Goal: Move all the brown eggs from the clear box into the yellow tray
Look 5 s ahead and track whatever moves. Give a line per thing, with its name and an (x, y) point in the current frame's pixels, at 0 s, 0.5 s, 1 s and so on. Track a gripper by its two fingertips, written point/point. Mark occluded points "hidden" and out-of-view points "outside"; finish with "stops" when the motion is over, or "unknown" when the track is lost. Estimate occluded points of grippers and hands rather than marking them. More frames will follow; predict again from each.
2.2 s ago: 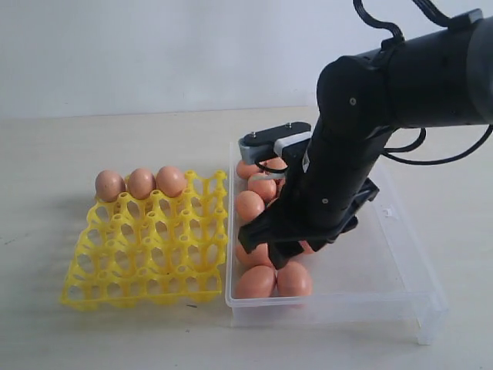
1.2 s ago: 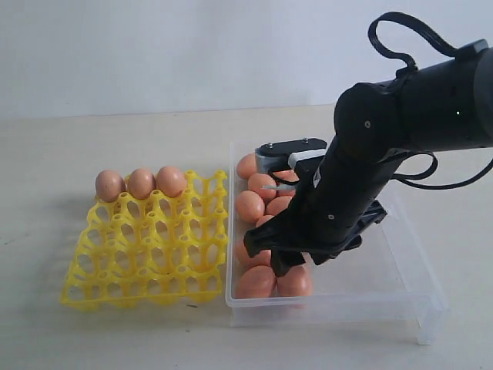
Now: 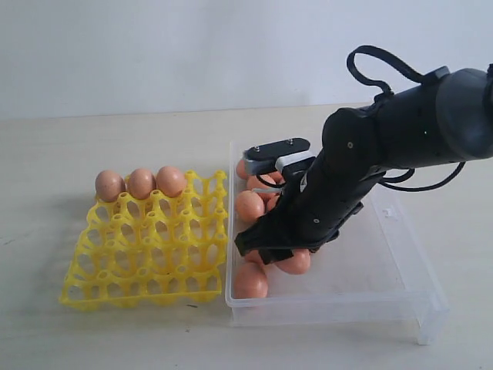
brown egg: (293, 260) (270, 176) hidden (176, 134) (197, 155) (203, 157) (201, 160) (200, 163) hidden (202, 179) (202, 179)
robot's right gripper: (264, 257)/(295, 245) (240, 172)/(273, 163) (181, 97)/(216, 89) (159, 135)/(189, 123) (183, 155)/(210, 145) (191, 156)/(218, 147) (188, 160)/(215, 150) (187, 163)/(214, 152) (186, 164)/(215, 153) (213, 168)/(245, 158) (283, 213)/(283, 213)

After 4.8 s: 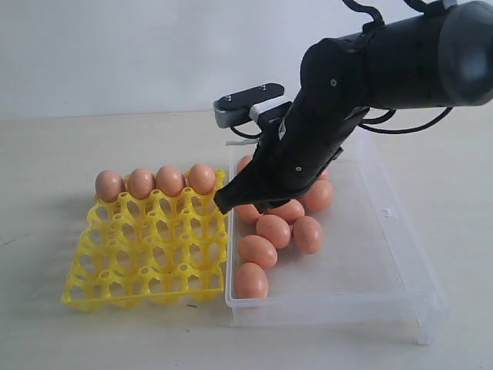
brown egg: (307, 234) (307, 234) (309, 234) (312, 230) (308, 225) (309, 221) (280, 177) (194, 125) (113, 139) (99, 160) (104, 188)
robot's right gripper: (259, 206)/(262, 204) (292, 235)/(320, 228) (298, 228)/(330, 223) (294, 224)/(325, 220) (290, 227)/(321, 223) (291, 226)/(319, 220) (283, 193)/(312, 184) (154, 113)/(191, 97) (96, 154)/(130, 138) (81, 167)/(113, 152) (91, 201)/(120, 183)

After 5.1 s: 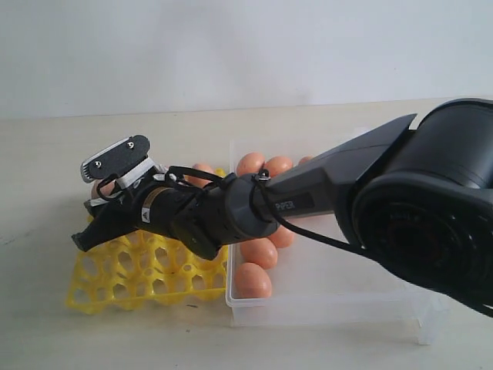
brown egg: (106, 193) (104, 198) (104, 204) stops
brown egg: (258, 251) (258, 251) (258, 251) (258, 251) (258, 251) (258, 251) (258, 251) (258, 251) (258, 251) (257, 253) (255, 261)
robot's right gripper: (93, 206)/(122, 187) (94, 207)/(122, 188) (85, 197)/(120, 175) (95, 168)/(134, 147) (191, 188)/(192, 188) (262, 205)/(279, 193) (261, 234)/(285, 216) (256, 224)/(279, 205) (260, 228)/(282, 208) (257, 234)/(279, 214) (257, 250)/(281, 227)

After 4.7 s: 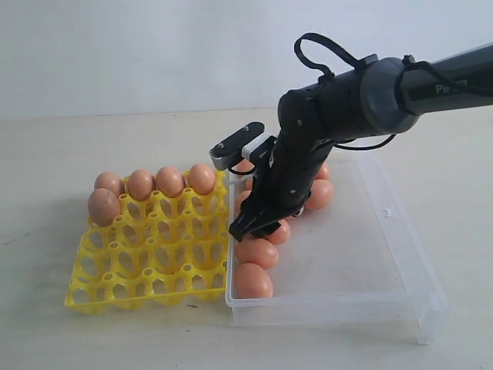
brown egg: (273, 229) (273, 234) (257, 202) (163, 107) (132, 149) (130, 159) (129, 170) (129, 177) (129, 177) hidden hidden
brown egg: (257, 254) (254, 264) (257, 254) (261, 236) (260, 235) (260, 240) (261, 245) (262, 245) (262, 243) (260, 253) (260, 249)
brown egg: (253, 282) (254, 294) (256, 285) (263, 273) (258, 282) (257, 283) stops
brown egg: hidden hidden (286, 206) (281, 211) (278, 213) hidden hidden hidden hidden hidden hidden
robot's right gripper: (257, 237)/(279, 217) (256, 249)/(282, 227) (245, 213)/(269, 195) (140, 124)/(175, 103) (114, 167)/(145, 149) (115, 185)/(144, 168) (115, 188)/(143, 171) (115, 188)/(143, 171) (114, 189)/(143, 171) (115, 189)/(144, 172) (115, 174)/(146, 158)

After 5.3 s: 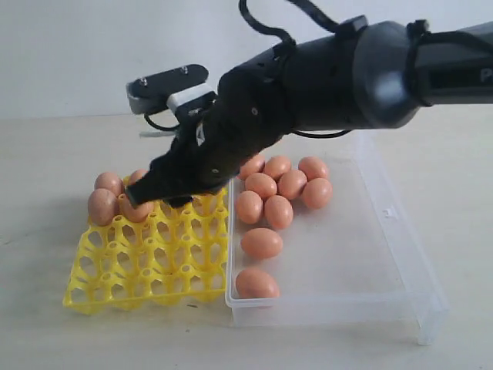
brown egg: (261, 243) (260, 251) (260, 251) hidden hidden hidden (250, 261) (251, 261) stops
brown egg: (257, 285) (257, 286) (257, 286) (257, 287) (253, 294) (253, 293) (247, 298) stops
clear plastic box: (325, 235) (325, 235) (325, 235) (325, 235) (325, 235) (324, 236) (321, 240) (321, 240) (321, 240) (320, 240) (317, 242)
robot's right gripper: (163, 193)/(197, 176) (259, 238)/(288, 214) (268, 260)/(289, 234) (260, 257)/(279, 229) (256, 266)/(271, 236) (253, 267)/(269, 237) (270, 288)/(294, 262) (240, 244)/(267, 221) (240, 256)/(263, 230) (231, 261)/(250, 232) (233, 277)/(250, 247)

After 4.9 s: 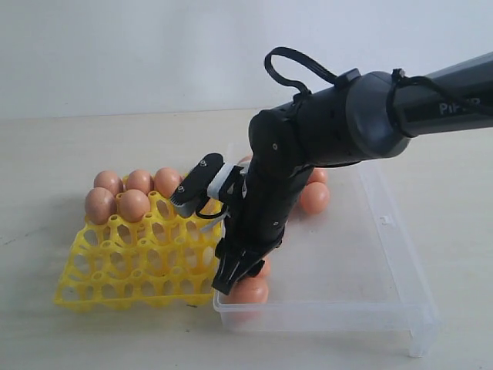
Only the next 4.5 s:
brown egg: (250, 264) (251, 264) (234, 228) (193, 159) (145, 134) (132, 146) (138, 159) (145, 170) (152, 171) (154, 179)
brown egg: (246, 296) (249, 296) (225, 293) (227, 291) stops
yellow egg tray: (145, 242) (145, 242) (131, 240) stops
clear plastic box: (317, 242) (317, 242) (300, 245) stops
robot's right gripper: (233, 277)/(250, 247) (234, 281)/(251, 250) (215, 245)/(234, 218) (189, 184)/(217, 162) (124, 138)/(160, 123) (110, 167)/(142, 153) (121, 173)/(152, 159) (127, 179)/(157, 163) (137, 183)/(166, 166) (140, 198)/(168, 180)

